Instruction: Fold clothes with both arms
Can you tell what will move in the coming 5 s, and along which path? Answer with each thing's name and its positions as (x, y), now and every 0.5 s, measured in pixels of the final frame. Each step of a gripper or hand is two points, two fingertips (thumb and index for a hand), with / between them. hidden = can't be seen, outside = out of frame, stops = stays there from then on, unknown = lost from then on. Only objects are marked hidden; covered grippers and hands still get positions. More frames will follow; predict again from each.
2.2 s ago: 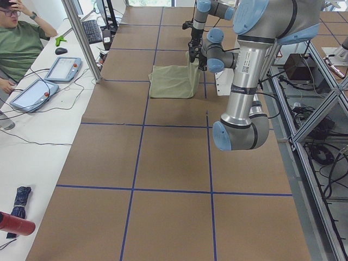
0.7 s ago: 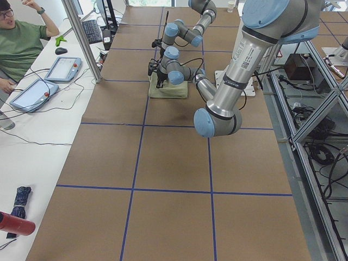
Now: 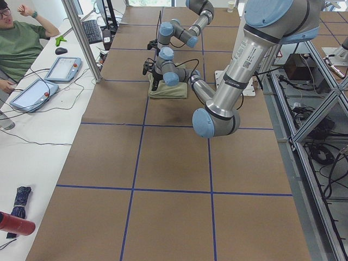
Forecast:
human hand on the right: (20, 13)/(18, 10) (23, 11)/(21, 7) (26, 9)/(23, 5) (21, 12)/(19, 8) (14, 17)/(12, 13) stops
robot's right gripper: (157, 72)/(161, 68) (165, 76)/(168, 69) (164, 78)/(166, 70) (149, 69)/(151, 60) (141, 64)/(144, 56) (149, 73)/(154, 67) (154, 75)/(157, 71) (153, 73)/(154, 71) (151, 69)/(151, 69) (148, 68)/(150, 66) (142, 61)/(145, 54)

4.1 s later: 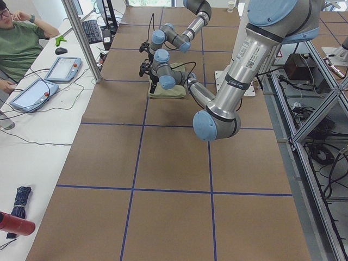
robot's left gripper: (152, 93)/(155, 82) (152, 95)/(155, 85) (153, 96)/(154, 85) (157, 93)/(157, 83) (156, 95)/(157, 86) (152, 99)/(153, 89) (138, 99)/(141, 90) (116, 108)/(124, 98) (109, 155)/(122, 142) (137, 194)/(146, 176) (146, 195)/(153, 175)
robot's right gripper: (150, 69)/(150, 69) (147, 67)/(149, 63) (141, 59)/(144, 52) (140, 58)/(143, 51) (140, 58)/(143, 50) (141, 58)/(143, 50) (141, 55)/(143, 48) (142, 27)/(141, 22) (161, 5)/(158, 0) (175, 4)/outside (175, 5)/outside

